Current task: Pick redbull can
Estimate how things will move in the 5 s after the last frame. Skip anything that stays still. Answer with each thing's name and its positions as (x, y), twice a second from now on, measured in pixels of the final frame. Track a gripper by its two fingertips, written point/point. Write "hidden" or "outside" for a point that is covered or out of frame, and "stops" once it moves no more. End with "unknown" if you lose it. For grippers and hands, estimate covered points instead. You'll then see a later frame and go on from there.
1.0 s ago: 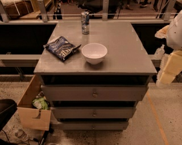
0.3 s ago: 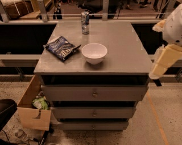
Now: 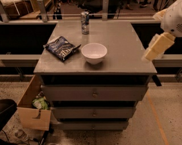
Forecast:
robot gripper: (144, 61)/(144, 57) (124, 33)/(125, 31) (104, 13)/(107, 12) (106, 11)/(108, 10) (99, 15)/(101, 13) (91, 18)/(93, 16) (84, 19)/(87, 16) (81, 19)/(83, 16) (78, 20)/(80, 17) (77, 21)/(80, 18) (76, 23)/(79, 20)

